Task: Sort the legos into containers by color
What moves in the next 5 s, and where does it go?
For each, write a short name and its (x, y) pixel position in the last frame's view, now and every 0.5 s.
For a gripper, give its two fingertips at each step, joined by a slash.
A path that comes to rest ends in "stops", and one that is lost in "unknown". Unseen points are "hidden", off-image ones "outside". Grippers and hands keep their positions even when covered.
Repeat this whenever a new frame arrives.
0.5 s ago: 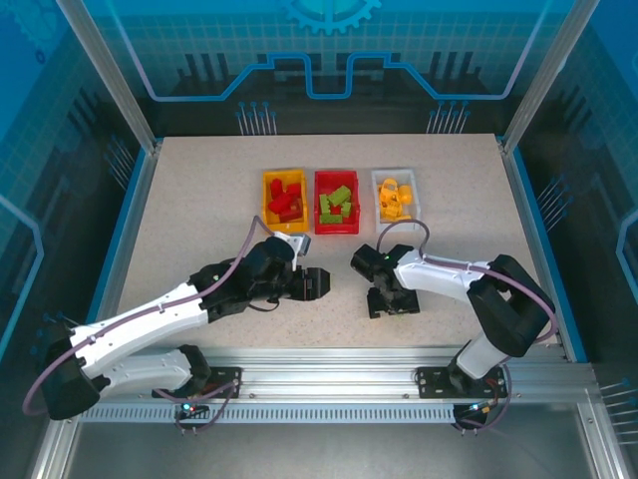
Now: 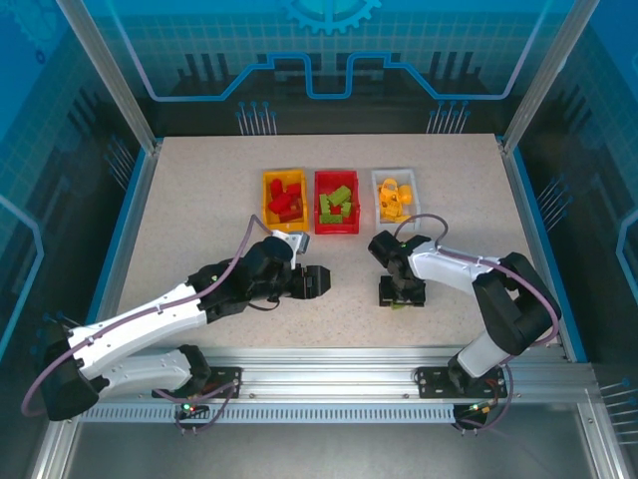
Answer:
green lego brick: (400, 304) hidden hidden hidden hidden (338, 200) stops
small red lego brick: hidden hidden (266, 290) (266, 290) (266, 290) hidden hidden hidden hidden (290, 187) (290, 187)
robot's left gripper: (311, 277)/(329, 278) (307, 284)/(325, 284) (288, 268)/(309, 265) (268, 255)/(290, 247) (252, 281)/(279, 276) (253, 290)/(275, 291) (260, 284)/(271, 284) (277, 201)/(288, 200) (282, 185)/(294, 183) (266, 178)/(296, 173) (202, 228)/(237, 215)
robot's right gripper: (389, 303)/(409, 303) (390, 302)/(401, 302) (357, 246)/(366, 246) (328, 200)/(339, 200) (323, 202)/(342, 200) (319, 287)/(341, 281) (323, 286)/(345, 281) (323, 248)/(346, 245) (319, 237)/(345, 234) (324, 232)/(354, 226) (416, 220)/(457, 229)

